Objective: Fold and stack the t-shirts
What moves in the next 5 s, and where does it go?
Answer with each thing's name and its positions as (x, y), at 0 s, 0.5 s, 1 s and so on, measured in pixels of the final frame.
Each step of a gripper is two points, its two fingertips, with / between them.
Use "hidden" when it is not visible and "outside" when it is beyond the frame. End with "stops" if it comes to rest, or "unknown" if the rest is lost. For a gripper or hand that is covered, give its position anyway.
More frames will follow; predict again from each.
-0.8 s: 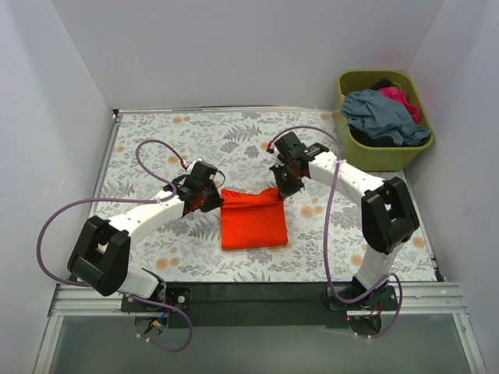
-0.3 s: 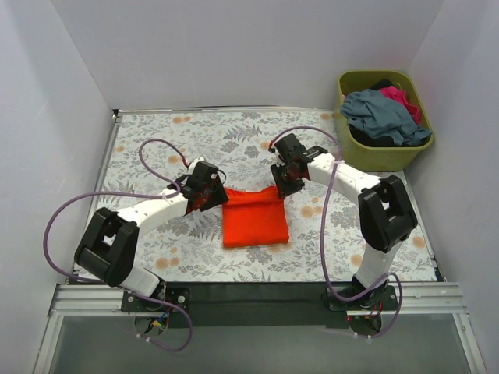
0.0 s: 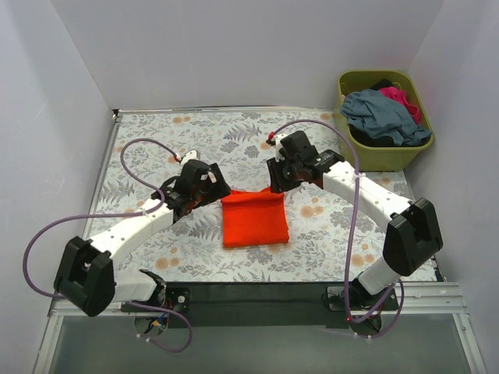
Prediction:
robot's left gripper: (209, 197)/(230, 188) (221, 217)/(237, 211) (225, 205)/(239, 199) (232, 196)/(237, 193) (231, 190)/(237, 186) (229, 206)/(236, 201) (215, 231)/(223, 225) (216, 236)/(228, 226) (215, 236)/(227, 227) (215, 234)/(228, 225) (220, 217)/(230, 211)
robot's right gripper: (271, 190)/(277, 188) (263, 210)/(267, 208) (272, 174)/(275, 174) (265, 182)/(266, 182) (275, 184)/(276, 184) (270, 220)/(271, 220) (280, 239)/(281, 239) (276, 226)/(277, 226) (275, 224)/(276, 224) (283, 232)/(285, 232) (290, 218)/(299, 216)

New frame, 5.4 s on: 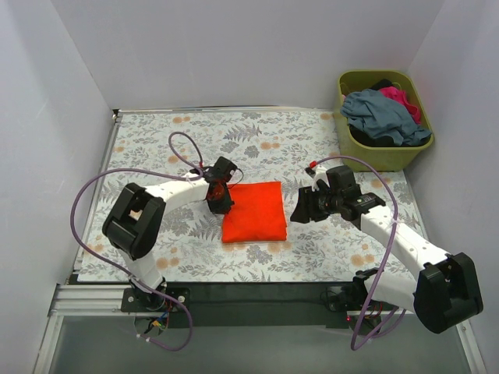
orange t-shirt: (253, 213) (204, 190) (200, 184) (198, 180) (199, 177) (185, 167) (155, 149) (141, 131) stops
robot's left gripper: (224, 213)/(227, 212) (173, 185)/(183, 183) (155, 185)/(175, 168) (177, 218)/(188, 195) (184, 202)/(189, 188) (177, 185)/(178, 181) (144, 171)/(143, 168) (135, 151)/(133, 143) (141, 173)/(138, 153) (145, 162)/(160, 141) (131, 197)/(156, 181)
robot's right gripper: (291, 218)/(300, 215) (290, 218)/(299, 215) (288, 215)/(297, 213) (288, 212)/(297, 209) (288, 213)/(297, 209) (289, 215)/(297, 210) (289, 215)/(298, 211) (289, 214)/(298, 210) (291, 209)/(300, 204) (313, 194)/(339, 189) (361, 189)/(396, 190)

